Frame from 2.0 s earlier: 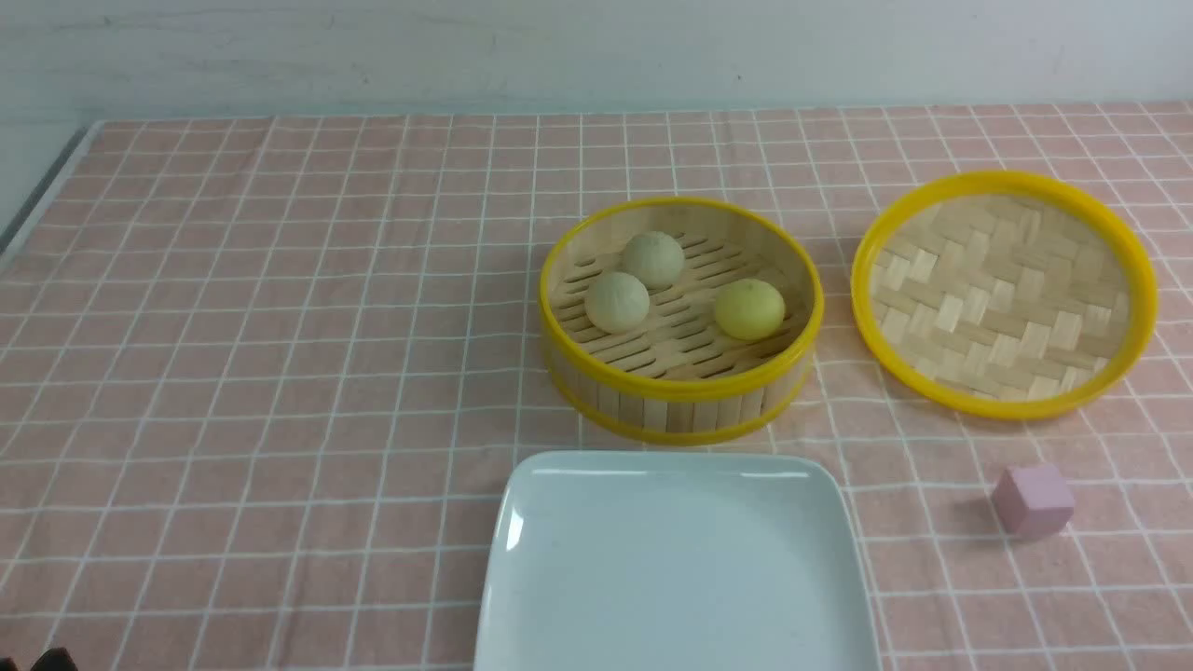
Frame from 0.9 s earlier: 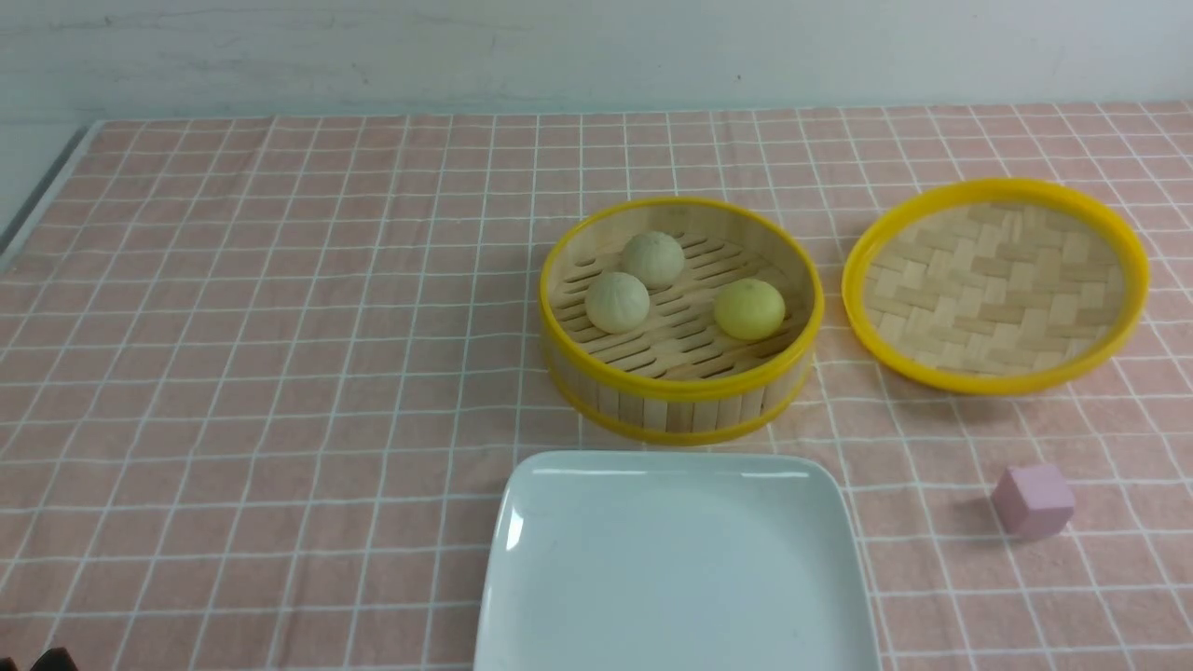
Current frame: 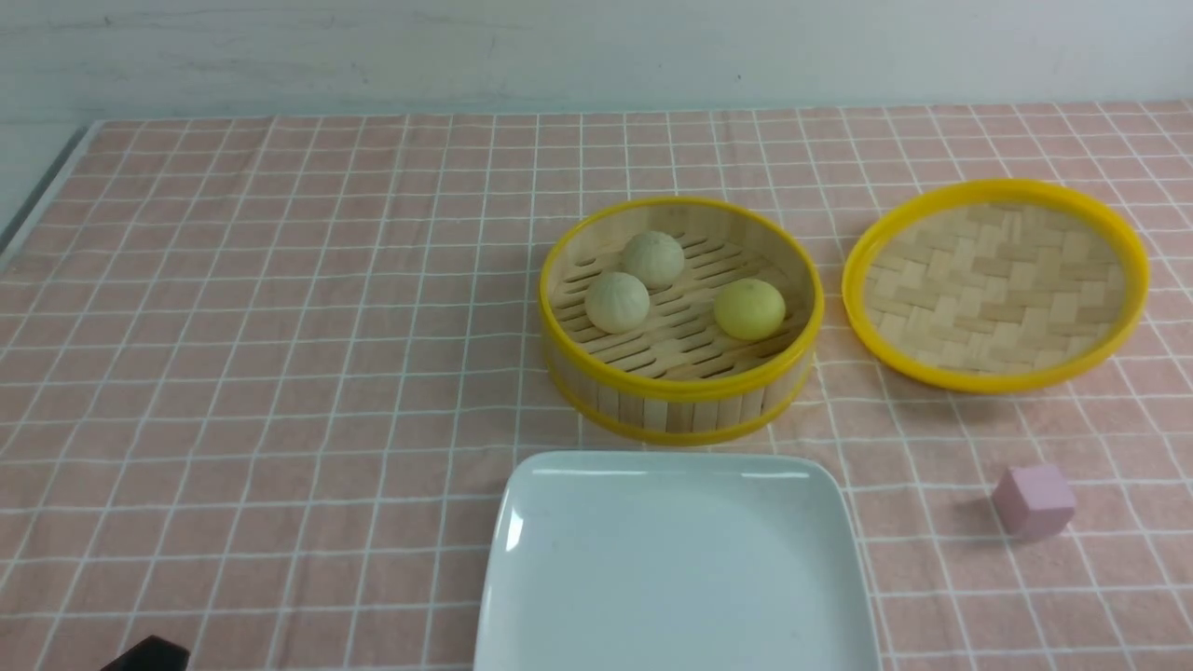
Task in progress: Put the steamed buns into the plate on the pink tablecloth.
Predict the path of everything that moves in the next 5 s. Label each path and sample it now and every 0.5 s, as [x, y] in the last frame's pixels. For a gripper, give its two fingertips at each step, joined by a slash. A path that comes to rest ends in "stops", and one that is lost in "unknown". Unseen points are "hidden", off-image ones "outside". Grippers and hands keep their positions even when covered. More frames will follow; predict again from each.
yellow steamed bun: [749, 309] [749, 309] [749, 309] [749, 309] [753, 319] [829, 347] [749, 565] stops
robot's left gripper: outside/[163, 654] [113, 613]/[113, 612] outside outside outside outside/[207, 669] [194, 651]/[206, 645] [192, 620]/[207, 614] [274, 419]/[274, 419] [627, 320]/[640, 318] [596, 255]/[641, 254]
robot's right gripper: outside outside [909, 454]/[918, 455] [731, 294]/[770, 282] [738, 318]/[750, 313] [818, 339]/[821, 338] [732, 559]/[745, 550] [743, 498]/[807, 445] outside outside outside

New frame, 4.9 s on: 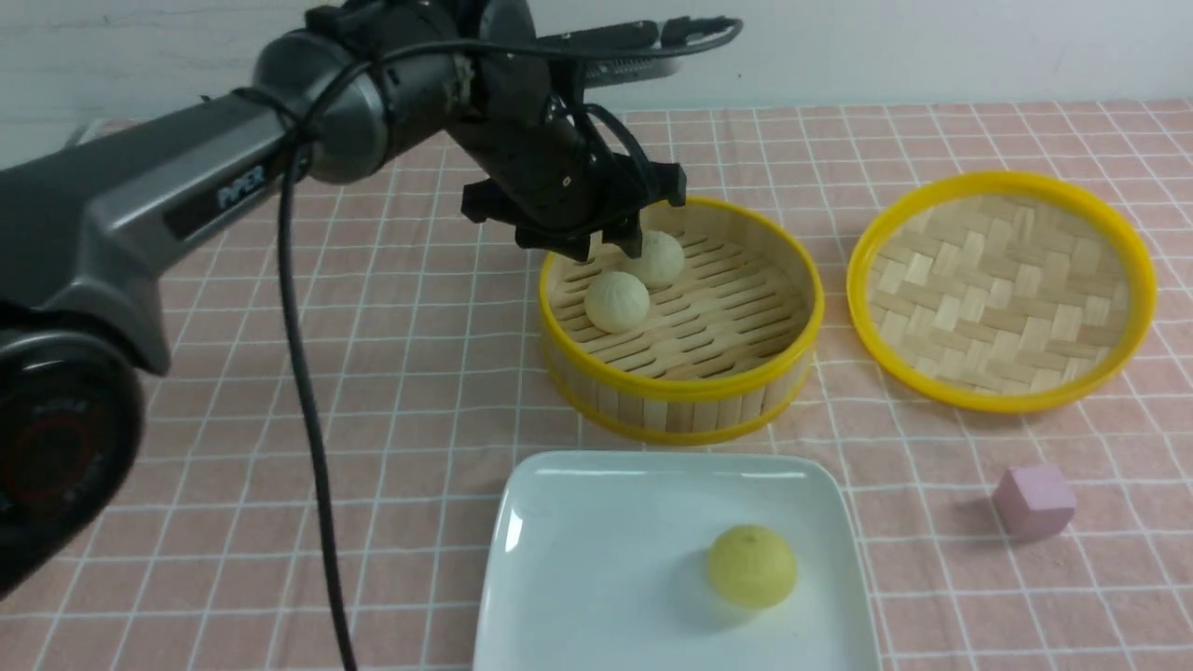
white steamed bun: [617, 302] [619, 311] [619, 392] [619, 473] [618, 549] [612, 569] [605, 588] stops
white steamed bun: [652, 259] [652, 259] [652, 259] [652, 259] [652, 259] [652, 259] [652, 259] [652, 259] [652, 259] [645, 249] [621, 214]
robot's left gripper: [598, 249]/[646, 246] [612, 303]/[616, 303] [505, 188]/[510, 188] [617, 530]/[621, 529] [612, 539]/[616, 539] [590, 572]/[636, 572] [675, 384]/[680, 384] [631, 221]/[640, 219] [625, 241]/[679, 231] [652, 251]/[655, 250] [559, 55]/[564, 55]

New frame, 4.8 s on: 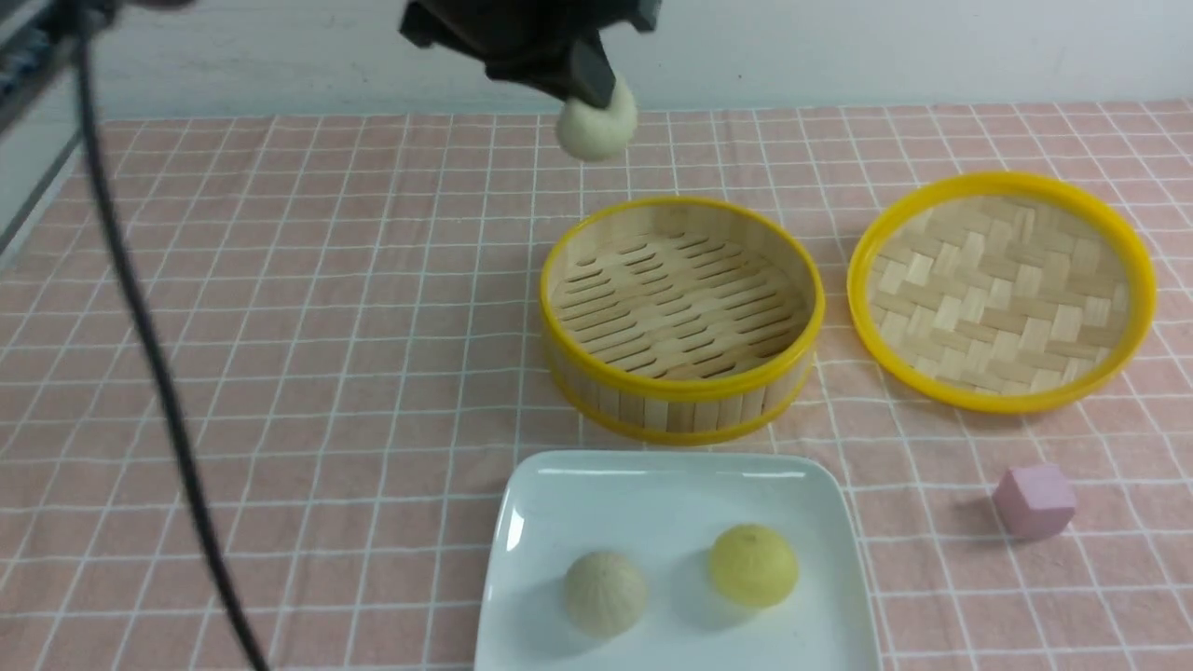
white steamed bun: [596, 121] [659, 352] [701, 518] [687, 498] [668, 487] [641, 501] stops
robot's left gripper: [603, 86]/[607, 86] [624, 404]/[629, 405] [704, 502]/[710, 503] [689, 471]/[707, 473] [650, 473]/[683, 475] [593, 441]/[656, 448] [589, 431]/[592, 432] [590, 432]/[590, 432] [587, 430]/[590, 431] [522, 357]/[526, 359] [125, 257]/[131, 259]

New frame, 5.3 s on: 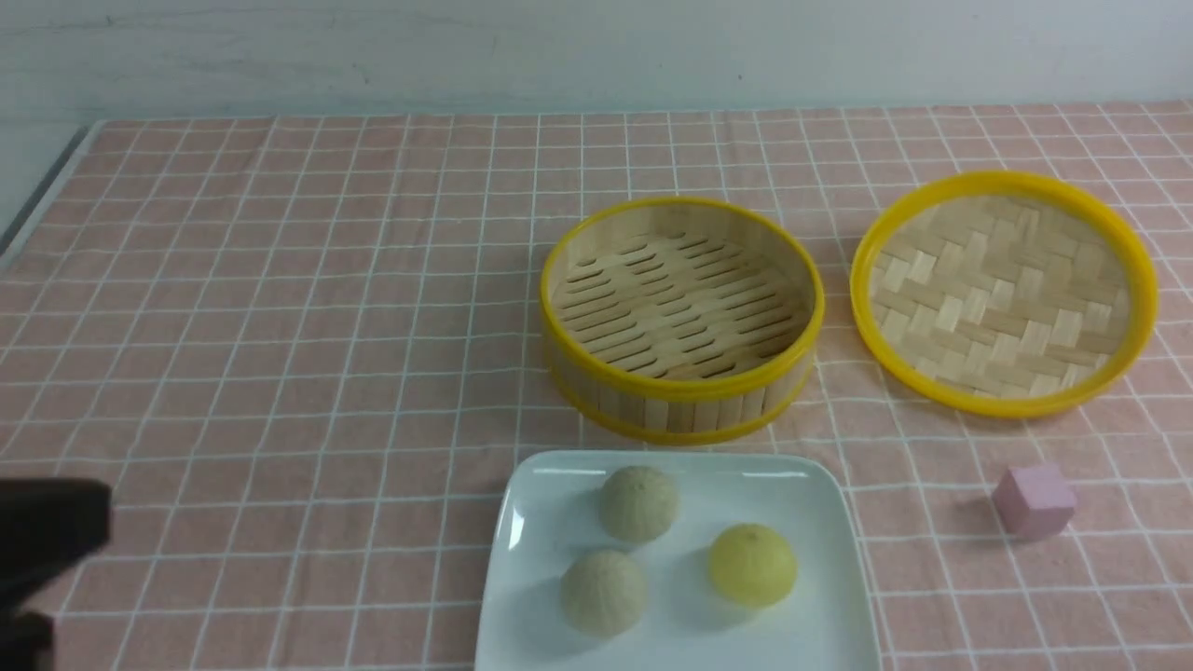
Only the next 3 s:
robot's left gripper: [85, 502]/[91, 503] [286, 423]/[291, 424] [289, 511]/[297, 513] [66, 624]/[79, 623] outside stops

